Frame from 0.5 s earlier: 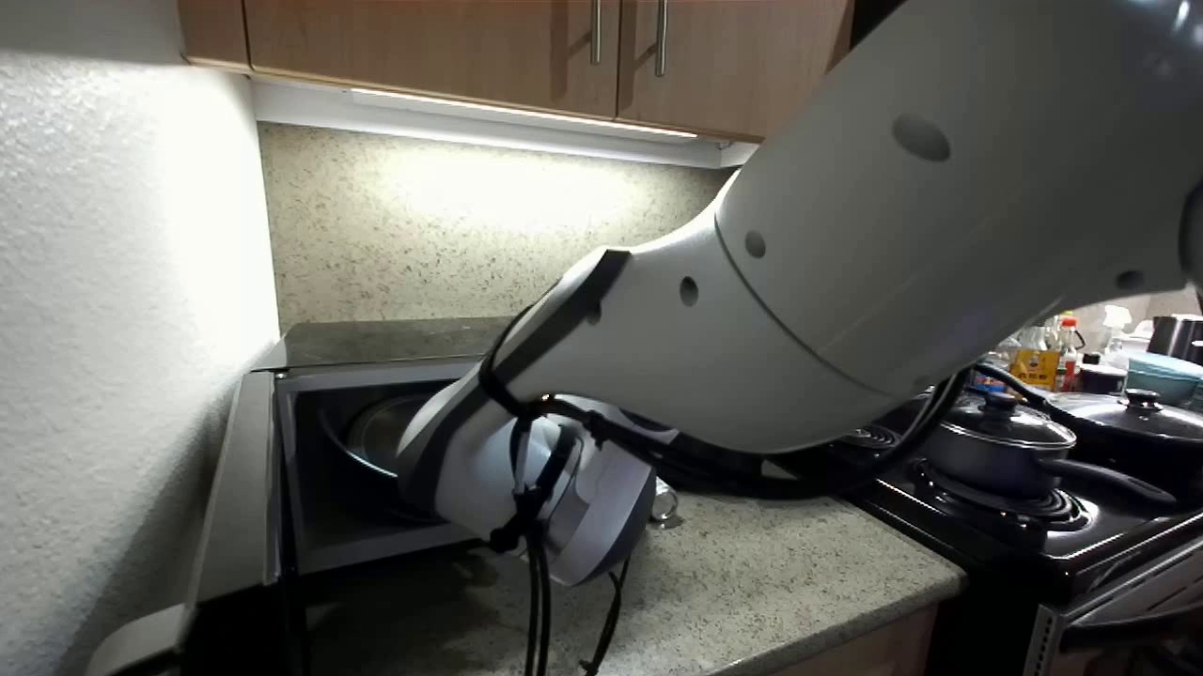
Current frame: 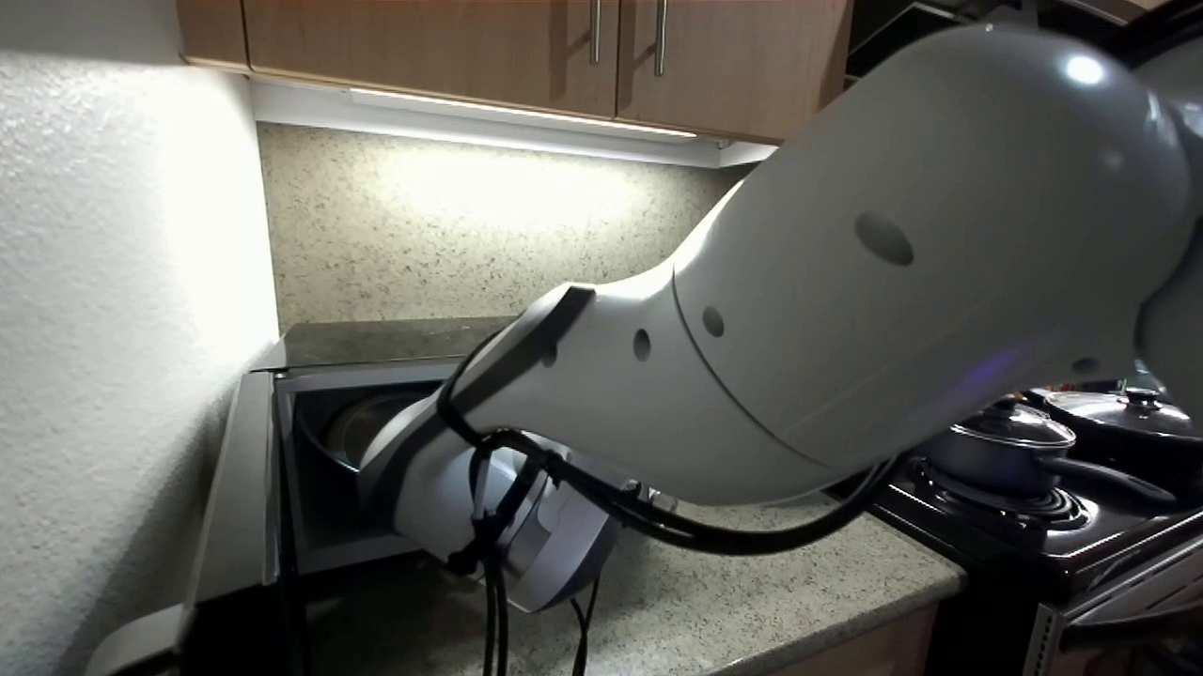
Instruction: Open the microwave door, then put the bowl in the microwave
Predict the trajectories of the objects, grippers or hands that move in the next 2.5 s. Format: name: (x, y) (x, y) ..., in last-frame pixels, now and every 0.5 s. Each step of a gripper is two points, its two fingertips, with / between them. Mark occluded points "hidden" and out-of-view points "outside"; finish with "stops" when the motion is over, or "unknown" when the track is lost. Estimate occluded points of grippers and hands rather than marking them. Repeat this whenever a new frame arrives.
robot gripper: (489, 447)/(500, 454) (468, 440)/(521, 463) (463, 426)/(529, 452) (467, 397)/(536, 425) (486, 361)/(556, 393) (508, 324)/(579, 362)

